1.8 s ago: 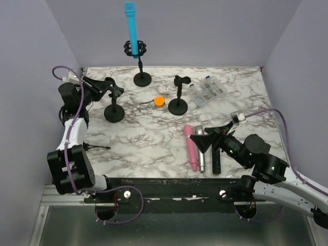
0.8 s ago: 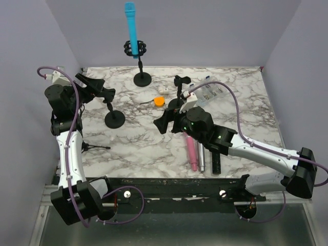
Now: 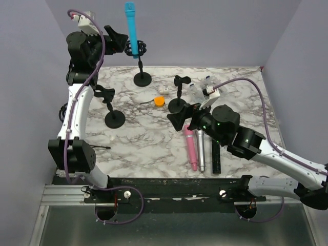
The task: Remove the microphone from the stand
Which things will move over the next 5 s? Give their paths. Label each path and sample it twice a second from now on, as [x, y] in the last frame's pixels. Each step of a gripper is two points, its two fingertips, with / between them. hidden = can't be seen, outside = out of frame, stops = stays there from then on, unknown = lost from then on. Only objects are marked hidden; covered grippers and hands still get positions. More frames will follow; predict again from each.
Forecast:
blue microphone: [132, 30] [135, 30] [137, 30] [137, 25] [129, 21] [138, 74] [161, 133] [175, 146] [182, 147] stops
robot's left gripper: [110, 36]/[125, 35] [120, 27]/[133, 26] [133, 27]/[141, 26] [135, 23]/[140, 23] outside [137, 68]/[141, 67] [160, 136]/[164, 134] [175, 142]/[179, 140] [179, 144]/[185, 140] [171, 138]/[183, 133] [143, 99]/[157, 95]
robot's right gripper: [169, 115]/[186, 109] [182, 115]/[199, 109] [187, 114]/[205, 109] [185, 114]/[203, 110] [193, 113]/[211, 108] [208, 117]/[224, 112] [210, 121]/[224, 116] [213, 124]/[226, 120] [213, 125]/[226, 121] [209, 125]/[223, 121] [206, 124]/[220, 120]

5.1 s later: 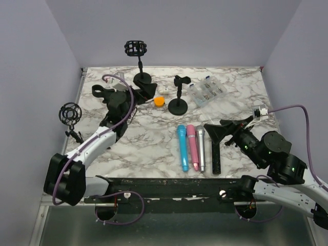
black round-base stand with cage shock mount: [139, 64] [139, 64] [139, 64] [139, 64] [139, 64] [143, 71] [149, 97] [153, 120] [156, 126] stops
black microphone with silver head: [216, 152] [216, 152] [216, 152] [216, 152] [216, 152] [216, 152] [216, 152] [218, 152] [221, 152] [224, 152] [224, 152]
robot's left gripper: [144, 89]/[156, 84] [143, 62]/[144, 52] [133, 59]/[135, 47] [134, 57]/[134, 48] [134, 54]/[134, 53] [135, 55]/[136, 54] [141, 98]/[142, 97] [149, 122]/[149, 122] [146, 122]/[150, 120] [143, 122]/[151, 118] [133, 120]/[144, 119]
robot's right gripper: [205, 124]/[220, 120] [202, 123]/[217, 120] [201, 122]/[217, 118] [201, 122]/[217, 118] [203, 121]/[219, 117] [200, 120]/[216, 116] [182, 122]/[200, 119] [167, 125]/[184, 122] [159, 124]/[176, 121] [165, 114]/[180, 114] [160, 109]/[172, 111]

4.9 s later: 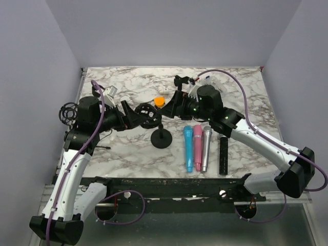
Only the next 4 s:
robot's left gripper: [135, 121]/[146, 119] [128, 121]/[141, 121] [126, 120]/[139, 121] [125, 120]/[138, 121] [124, 121]/[138, 122] [123, 121]/[136, 122] [109, 102]/[125, 105] [53, 109]/[81, 118] [18, 132]/[51, 135]
robot's right gripper: [160, 111]/[172, 113] [156, 110]/[167, 113] [157, 109]/[167, 112] [159, 113]/[169, 116] [161, 119]/[170, 121] [161, 119]/[172, 121] [174, 97]/[190, 97] [230, 66]/[251, 68] [259, 67]/[281, 72]

